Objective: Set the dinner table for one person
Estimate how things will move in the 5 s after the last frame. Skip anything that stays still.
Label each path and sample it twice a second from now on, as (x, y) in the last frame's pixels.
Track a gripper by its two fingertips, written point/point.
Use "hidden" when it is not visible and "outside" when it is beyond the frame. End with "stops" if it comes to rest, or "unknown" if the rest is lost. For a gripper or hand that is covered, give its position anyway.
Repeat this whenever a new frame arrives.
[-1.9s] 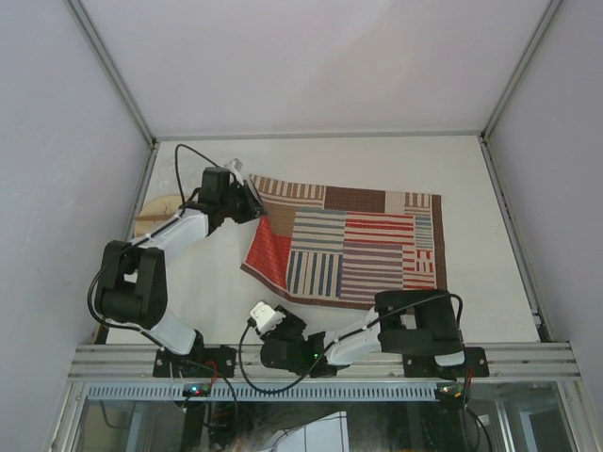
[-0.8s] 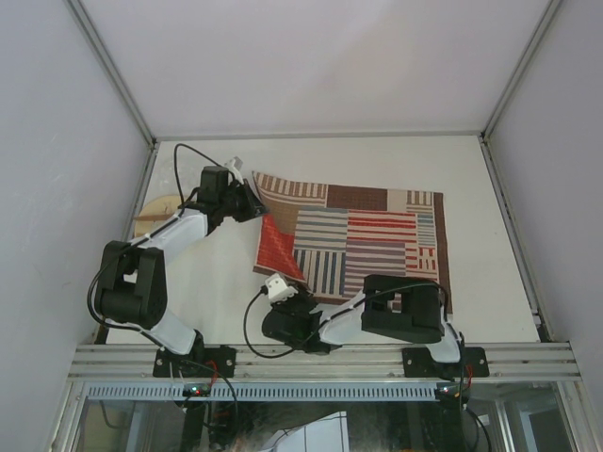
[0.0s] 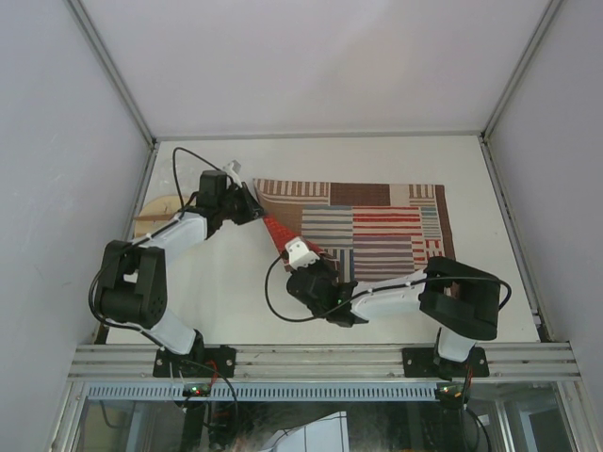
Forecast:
striped patchwork placemat: (355, 239) (357, 237) (357, 237) (358, 239) (359, 241) (359, 241) (360, 238) (363, 227) (362, 221) (362, 217) (359, 216)
robot's left gripper: (267, 214)/(267, 214) (268, 226)/(268, 226) (269, 228)/(269, 228) (269, 228)/(269, 228) (269, 228)/(269, 228) (268, 228)/(268, 228) (268, 228)/(268, 228) (269, 227)/(269, 227) (268, 231)/(269, 231) (245, 237)/(269, 228) (239, 250)/(264, 242)
robot's right gripper: (320, 254)/(320, 254) (328, 236)/(328, 236) (319, 242)/(323, 239) (304, 285)/(313, 278) (308, 276)/(317, 272) (309, 268)/(314, 265) (311, 262)/(312, 262) (320, 236)/(320, 236) (321, 223)/(321, 223) stops

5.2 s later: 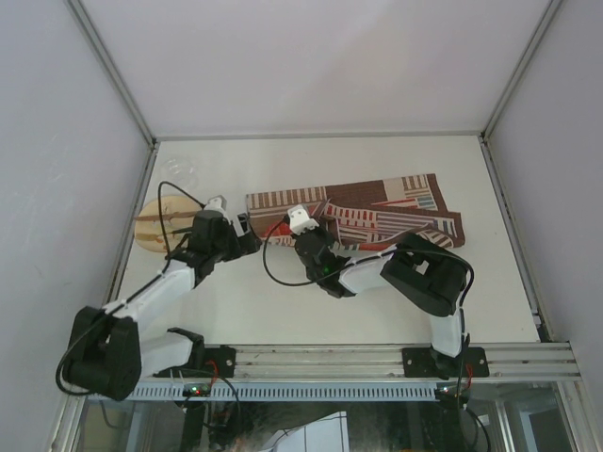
striped patchwork placemat: (356, 215) (355, 215) (355, 215) (354, 216) (353, 218) (350, 220) (348, 222) (347, 225) (345, 236) (342, 248) (340, 251)
robot's left gripper: (233, 249)/(260, 242) (237, 254)/(257, 243) (252, 246)/(265, 230) (262, 230)/(272, 215) (262, 225)/(271, 211) (264, 221)/(267, 217) (267, 222)/(267, 222) (267, 226)/(267, 226) (261, 240)/(261, 240) (258, 265)/(258, 265) (255, 283)/(264, 278)
robot's right gripper: (319, 219)/(319, 219) (318, 216)/(318, 215) (314, 218)/(314, 218) (312, 219)/(312, 219) (311, 220)/(311, 220) (308, 227)/(308, 226) (306, 233)/(307, 233) (294, 250)/(311, 242) (307, 238)/(328, 232) (321, 234)/(342, 229) (328, 229)/(349, 225)

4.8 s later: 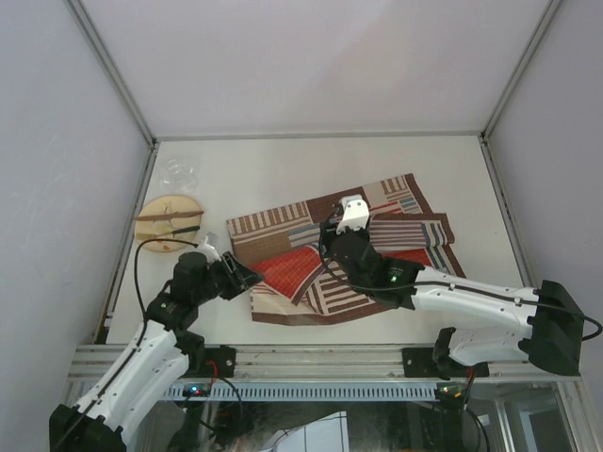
robot's left gripper: (256, 281)/(263, 277) (256, 289)/(266, 284) (248, 284)/(258, 280) (250, 265)/(260, 261) (259, 239)/(268, 235) (258, 231)/(266, 228) (255, 225)/(264, 222) (257, 230)/(267, 227) (257, 229)/(266, 226) (256, 225)/(265, 222) (253, 230)/(262, 228)
robot's right gripper: (326, 230)/(347, 226) (332, 226)/(353, 224) (335, 224)/(355, 222) (345, 224)/(364, 224) (368, 242)/(380, 249) (355, 219)/(366, 226) (352, 215)/(362, 222) (352, 218)/(360, 224) (356, 221)/(356, 221) (350, 230)/(350, 230) (353, 261)/(353, 261)

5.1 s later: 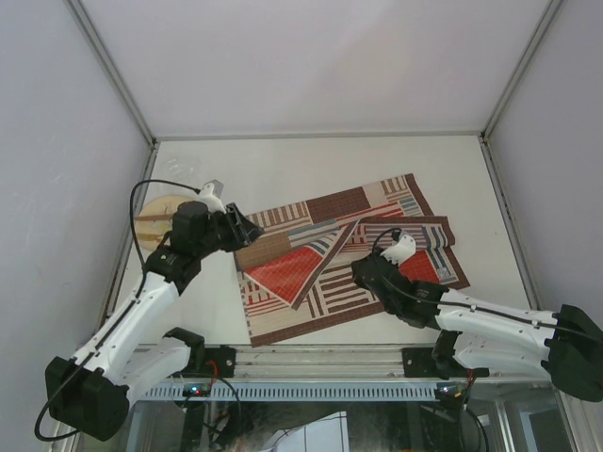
robot's left gripper: (253, 232)/(262, 230) (247, 243)/(257, 241) (247, 251)/(257, 249) (249, 268)/(258, 266) (249, 273)/(258, 271) (254, 276)/(262, 273) (257, 269)/(266, 267) (260, 265)/(269, 263) (263, 264)/(272, 261) (266, 265)/(275, 262) (272, 252)/(280, 249)
robot's right gripper: (353, 263)/(353, 264) (341, 263)/(351, 267) (348, 241)/(355, 244) (342, 233)/(348, 236) (342, 234)/(342, 235) (334, 254)/(334, 254) (339, 283)/(339, 283) (339, 296)/(339, 296) (337, 306)/(337, 306) (338, 312)/(338, 312) (332, 314)/(333, 315)

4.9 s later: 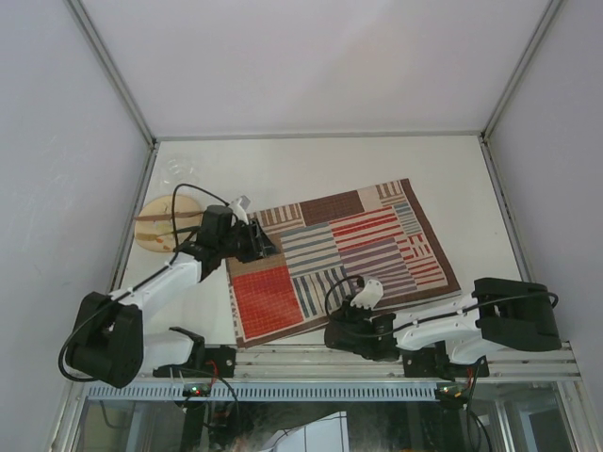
robot's left gripper: (271, 254)/(280, 251) (275, 253)/(283, 250) (279, 250)/(286, 247) (283, 237)/(291, 234) (283, 219)/(289, 215) (266, 222)/(273, 218) (243, 233)/(251, 230) (239, 240)/(246, 236) (237, 236)/(244, 232) (238, 241)/(245, 236) (223, 263)/(230, 258)
robot's right gripper: (333, 315)/(334, 315) (316, 310)/(331, 312) (322, 303)/(336, 304) (323, 290)/(337, 291) (354, 255)/(367, 259) (356, 198)/(365, 203) (376, 175)/(385, 178) (346, 199)/(356, 197) (317, 203)/(324, 199) (313, 208)/(319, 203) (319, 215)/(321, 214)

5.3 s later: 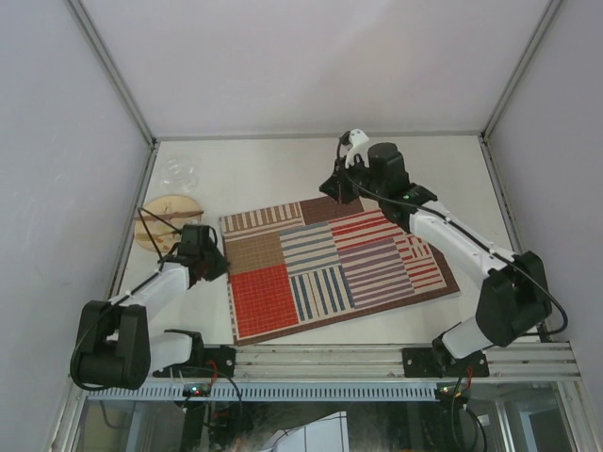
striped patchwork placemat: (333, 260) (333, 260) (333, 260) (336, 259) (344, 255) stops
robot's left gripper: (228, 268)/(228, 268) (230, 263)/(230, 263) (222, 265)/(222, 265) (226, 268)/(226, 268) (239, 249)/(239, 249) (255, 225)/(255, 225) (268, 193)/(269, 193) (275, 223)/(287, 222) (271, 227)/(293, 228) (266, 234)/(288, 234) (267, 243)/(290, 239)
robot's right gripper: (320, 188)/(320, 188) (327, 194)/(327, 194) (327, 197)/(327, 197) (329, 203)/(329, 203) (332, 200)/(332, 200) (343, 196)/(343, 196) (374, 210)/(382, 213) (375, 232)/(395, 243) (401, 217)/(422, 235) (408, 228)/(423, 250) (393, 243)/(409, 263)

